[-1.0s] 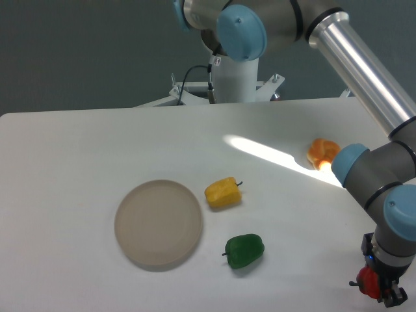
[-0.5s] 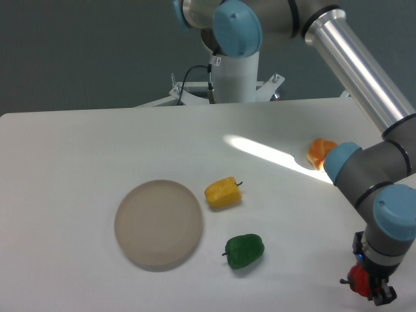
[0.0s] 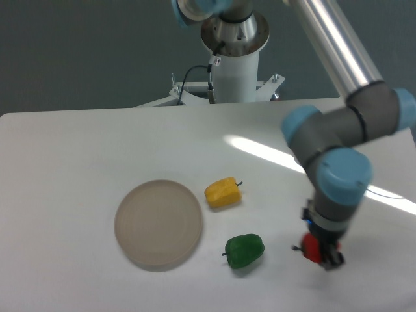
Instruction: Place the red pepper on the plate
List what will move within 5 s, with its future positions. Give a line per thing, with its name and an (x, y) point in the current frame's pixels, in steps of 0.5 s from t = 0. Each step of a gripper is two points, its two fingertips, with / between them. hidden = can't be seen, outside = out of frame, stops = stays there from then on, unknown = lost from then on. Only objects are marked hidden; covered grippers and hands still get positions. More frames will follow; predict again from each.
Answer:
red pepper: (318, 248) (246, 210) (187, 203) (173, 212) (163, 219) (162, 222) stops
gripper: (321, 284)/(308, 259) (231, 250)/(219, 228) (166, 254)/(155, 234) (146, 271)/(135, 252) (144, 275)/(133, 256) (145, 278)/(134, 259) (144, 278)/(133, 259) (145, 278)/(134, 259) (146, 278)/(135, 259) (148, 284)/(131, 252) (158, 274)/(140, 240)

